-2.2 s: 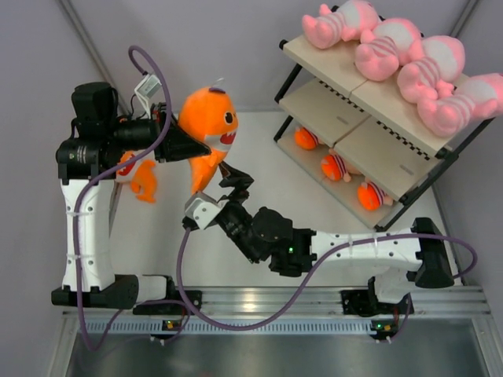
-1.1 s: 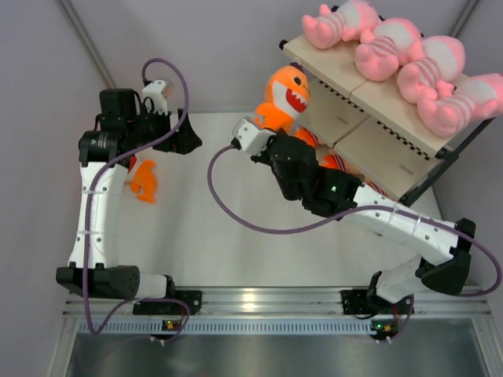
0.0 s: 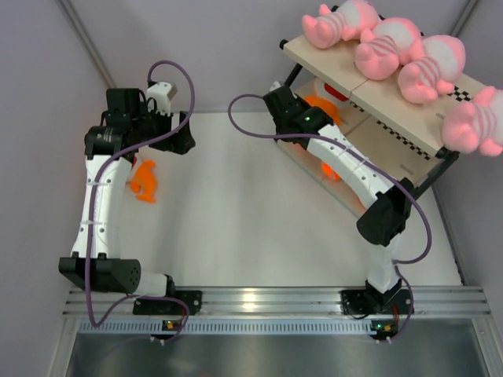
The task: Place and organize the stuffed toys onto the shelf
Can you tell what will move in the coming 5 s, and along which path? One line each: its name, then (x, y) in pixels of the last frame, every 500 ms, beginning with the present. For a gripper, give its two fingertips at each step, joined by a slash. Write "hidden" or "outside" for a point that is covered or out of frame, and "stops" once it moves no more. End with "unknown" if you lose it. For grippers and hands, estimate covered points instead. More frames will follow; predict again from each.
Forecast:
pink striped plush: (479, 123) (447, 285) (443, 351) (441, 350) stops
robot's left gripper: (169, 136)/(194, 143) (169, 137)/(194, 144) (171, 139)/(196, 146) (172, 144)/(197, 150) (172, 148)/(197, 154) (172, 149)/(197, 156) (208, 178)/(227, 191) (260, 219)/(262, 244) (281, 260)/(275, 281) (313, 293)/(304, 311) (351, 310)/(340, 329)
robot's right gripper: (321, 116)/(322, 115) (315, 120)/(323, 109) (290, 125)/(307, 101) (286, 133)/(304, 108) (282, 138)/(302, 113) (282, 147)/(303, 123) (274, 146)/(300, 124) (286, 122)/(317, 107) (284, 133)/(314, 119) (283, 137)/(313, 122) (282, 141)/(310, 126)

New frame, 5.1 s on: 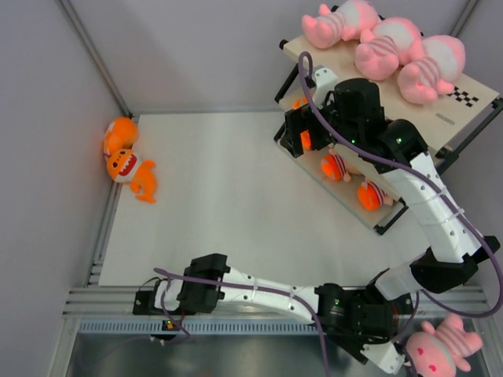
pink striped plush: (439, 349) (439, 349) (440, 349) (440, 348) (413, 338) (343, 301) (285, 222) (252, 197) (251, 214) (255, 217) (257, 213)
robot's left gripper: (358, 317)/(346, 336) (400, 336)/(387, 358) (426, 347)/(413, 374) (431, 347)/(425, 362) (400, 345)/(400, 345) (324, 306)/(324, 306) (269, 232)/(269, 232) (242, 207)/(242, 207) (233, 225)/(233, 225) stops
robot's right gripper: (282, 141)/(310, 126) (287, 146)/(315, 129) (288, 151)/(315, 134) (294, 159)/(320, 141) (301, 159)/(329, 140) (300, 158)/(327, 139) (292, 161)/(317, 140) (277, 172)/(294, 146) (276, 200)/(282, 174) (268, 199)/(274, 176) (264, 192)/(264, 192)

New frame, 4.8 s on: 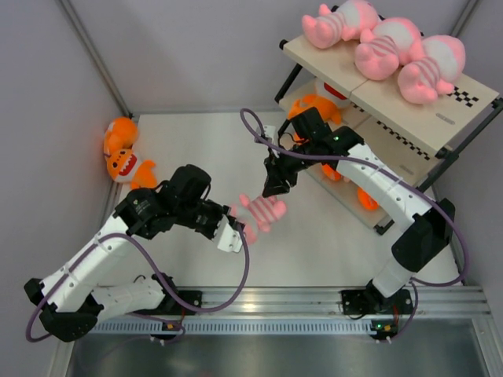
pink striped plush: (255, 218) (263, 203) (271, 94) (429, 32) (487, 56) (481, 98) (475, 91) (472, 84) (478, 85) stops
pink striped plush: (431, 68) (431, 68) (431, 68) (431, 68) (431, 68) (431, 68) (431, 63) (429, 57) stops
robot's left gripper: (234, 223)/(234, 223) (230, 189)/(227, 224) (202, 159)/(215, 196) (203, 167)/(215, 203) (202, 169)/(215, 204) (201, 169)/(214, 204) (201, 169)/(214, 204) (201, 169)/(214, 204) (201, 169)/(215, 204) (202, 170)/(215, 205) (206, 177)/(220, 208)
robot's right gripper: (263, 195)/(265, 187) (270, 175)/(271, 174) (305, 71)/(306, 71) outside outside outside (490, 107)/(490, 107) (484, 103)/(484, 104) (476, 91)/(481, 116) (476, 90)/(486, 122) (474, 93)/outside

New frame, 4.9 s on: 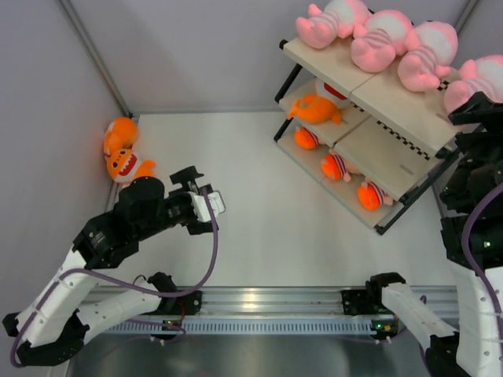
orange shark plush: (132, 174) (132, 174) (132, 174) (132, 174) (130, 166) (151, 172) (189, 184) (225, 184) (260, 177) (294, 169) (339, 152)
robot's left gripper: (204, 176)/(217, 209) (210, 183)/(225, 208) (136, 166)/(160, 172) (119, 161)/(142, 165) (114, 166)/(137, 169) (139, 176)/(140, 176) (208, 180)/(208, 180) (211, 182)/(211, 183) (202, 174)/(221, 183) (189, 166)/(213, 176) (190, 167)/(214, 177)
robot's right gripper: (481, 92)/(501, 123) (413, 105)/(461, 93) (349, 144)/(376, 115) (316, 157)/(336, 126) (260, 177)/(273, 144) (255, 191)/(269, 161) (226, 188)/(245, 178) (209, 195)/(223, 196) (231, 193)/(231, 193) (294, 184)/(295, 184) (337, 167)/(338, 167)

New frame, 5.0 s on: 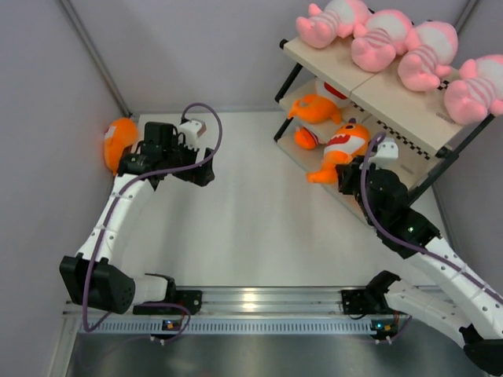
orange shark plush: (343, 151) (350, 140) (351, 143) (352, 143) (358, 144) (364, 143) (367, 144) (363, 140) (355, 131) (357, 128) (365, 137)
robot's left gripper: (190, 167)/(214, 177) (221, 176)/(239, 194) (280, 163)/(284, 194) (312, 150)/(308, 178) (322, 157)/(322, 157) (341, 134)/(341, 135) (342, 142)/(342, 143) (327, 141)/(327, 142) (322, 145)/(322, 145) (328, 141)/(328, 144) (325, 145)/(322, 175)
robot's right gripper: (341, 164)/(342, 165) (349, 149)/(350, 149) (347, 153)/(348, 153) (346, 154)/(347, 154) (346, 153)/(356, 156) (361, 156)/(380, 160) (366, 171)/(389, 175) (362, 175)/(388, 178) (364, 174)/(389, 177) (384, 175)/(412, 176) (384, 177)/(411, 178)

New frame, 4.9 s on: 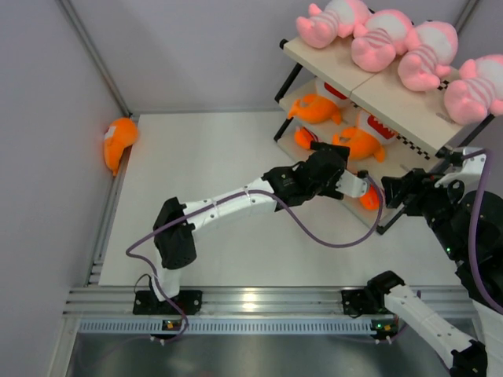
orange shark plush: (120, 143) (120, 143) (120, 143) (120, 143) (121, 144) (166, 141) (212, 137) (248, 137) (254, 140) (260, 135) (269, 152)
robot's left gripper: (324, 145)/(321, 174) (267, 145)/(274, 174) (149, 141)/(170, 153) (122, 133)/(142, 141) (123, 133)/(138, 140) (136, 147)/(136, 147) (209, 122)/(209, 122) (244, 124)/(244, 124) (244, 123)/(244, 123) (243, 124)/(244, 124) (217, 114)/(239, 129)
robot's right gripper: (385, 176)/(412, 178) (384, 180)/(411, 181) (377, 182)/(403, 182) (372, 183)/(398, 182) (369, 181)/(395, 180) (371, 182)/(397, 181) (357, 188)/(380, 183) (320, 183)/(340, 170) (257, 192)/(271, 175) (253, 173)/(254, 172) (296, 168)/(297, 168)

